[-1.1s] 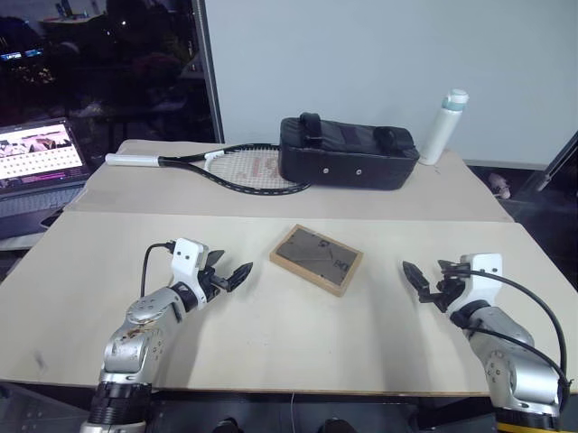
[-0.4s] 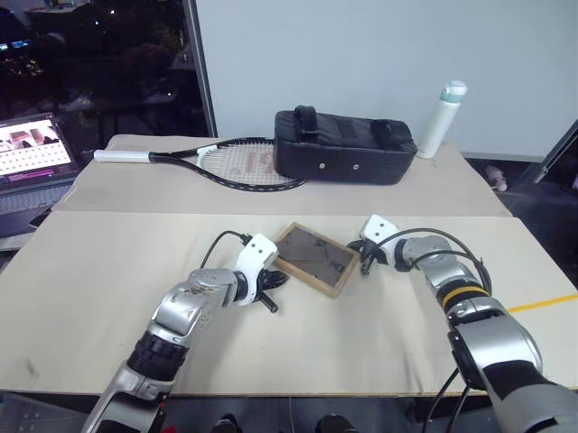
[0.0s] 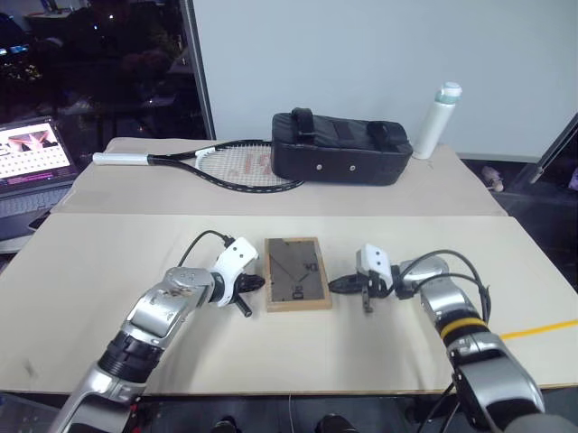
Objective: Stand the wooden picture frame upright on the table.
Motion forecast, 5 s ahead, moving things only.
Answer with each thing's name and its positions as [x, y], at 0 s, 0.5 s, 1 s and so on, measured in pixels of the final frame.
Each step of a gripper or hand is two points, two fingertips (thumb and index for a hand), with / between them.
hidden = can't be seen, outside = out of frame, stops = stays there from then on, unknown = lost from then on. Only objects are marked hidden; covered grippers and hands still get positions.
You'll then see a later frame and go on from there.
wooden picture frame: [297, 274] [296, 286] [301, 292] [304, 286] [310, 271] [316, 259] [313, 261] [310, 263] [308, 264] [320, 251] [342, 229]
left gripper: [266, 282]/[263, 280] [266, 295]/[263, 292] [281, 303]/[277, 303] [301, 298]/[296, 304] [299, 286]/[294, 290] [302, 276]/[296, 281] [298, 277]/[293, 282] [294, 278]/[289, 283] [292, 276]/[287, 281] [271, 280]/[263, 273] [238, 290]/[225, 262]
right gripper: [328, 287]/[330, 284] [332, 301]/[334, 298] [340, 303]/[343, 300] [337, 303]/[339, 299] [341, 277]/[344, 270] [332, 250]/[336, 233] [339, 256]/[346, 230] [346, 261]/[356, 227] [333, 255]/[338, 226] [330, 252]/[331, 240] [331, 253]/[337, 252]
human hand: outside outside [8, 222]/[19, 229] [8, 216]/[22, 218] [3, 222]/[12, 220] [2, 226]/[8, 224] [1, 225]/[8, 223] [1, 224]/[7, 222] [3, 222]/[11, 220] [2, 222]/[8, 220] [0, 226]/[4, 224]

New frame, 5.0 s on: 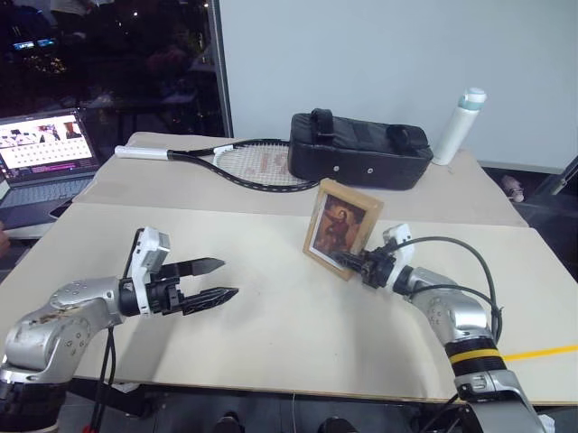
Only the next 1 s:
wooden picture frame: [342, 229] [337, 242] [344, 244]
left gripper: [238, 290]/[225, 262] [239, 281]/[221, 255] [240, 273]/[219, 252]
right gripper: [331, 253]/[337, 252] [324, 267]/[330, 266] [364, 297]/[372, 295]

